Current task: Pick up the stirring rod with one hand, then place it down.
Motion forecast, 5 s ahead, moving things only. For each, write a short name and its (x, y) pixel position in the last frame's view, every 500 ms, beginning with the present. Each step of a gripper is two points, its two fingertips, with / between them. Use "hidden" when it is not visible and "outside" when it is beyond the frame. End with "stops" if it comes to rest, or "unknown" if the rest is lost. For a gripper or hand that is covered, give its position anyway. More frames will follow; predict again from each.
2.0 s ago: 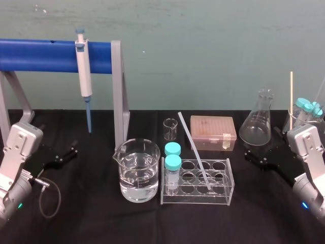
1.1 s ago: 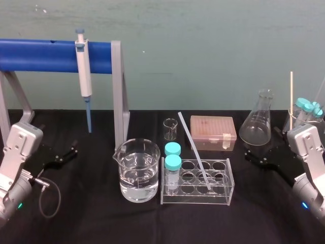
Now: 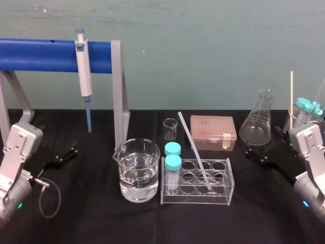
translucent white stirring rod: (194, 151) (194, 151) (194, 151) (194, 151) (194, 151) (194, 151) (195, 150) (197, 150) (200, 144) (202, 138) (209, 123)
robot's right gripper: (245, 143)/(273, 129) (216, 115)/(241, 105) (179, 119)/(199, 106) (169, 130)/(189, 118) (169, 132)/(189, 120) (170, 130)/(188, 121) (175, 128)/(183, 123) (180, 127)/(182, 126) (182, 116)/(184, 115) (188, 112)/(191, 111) (200, 89)/(203, 87)

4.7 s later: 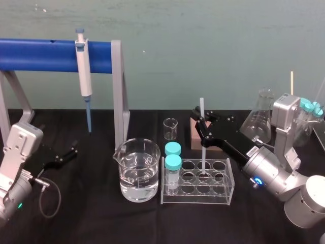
translucent white stirring rod: (203, 136) (213, 115) (224, 94) (227, 87) (225, 89) (225, 90) (225, 90) (224, 90) (224, 91) (224, 91) (222, 94)
robot's right gripper: (191, 111)/(193, 110) (214, 61)/(217, 60) (220, 58)/(222, 56) (219, 59)/(222, 58) (217, 61)/(219, 60) (216, 62)/(218, 61) stops

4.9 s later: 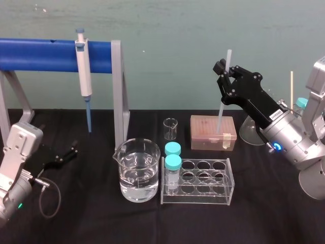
translucent white stirring rod: (223, 91) (218, 104) (213, 117) (209, 125) (206, 129) (204, 138) (202, 142) (202, 145) (201, 147) stops
robot's right gripper: (215, 64)/(217, 63) (213, 66)/(215, 65) (202, 88)/(203, 86) (196, 103)/(198, 102) (194, 104)/(196, 102) (191, 115)/(193, 114) (191, 121)/(193, 120) (190, 122)/(192, 121) (191, 123)/(193, 122) (187, 124)/(194, 119) (183, 127)/(197, 116)

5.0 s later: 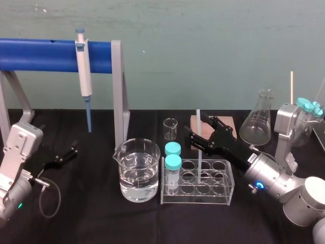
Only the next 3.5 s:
translucent white stirring rod: (199, 146) (205, 148) (211, 149) (216, 151) (217, 152) stops
robot's right gripper: (183, 127)/(197, 116) (181, 129)/(199, 115) (182, 128)/(200, 115) (203, 135)/(223, 124) (221, 145)/(242, 136) (255, 142)/(281, 137) (242, 141)/(268, 136) (242, 141)/(268, 135)

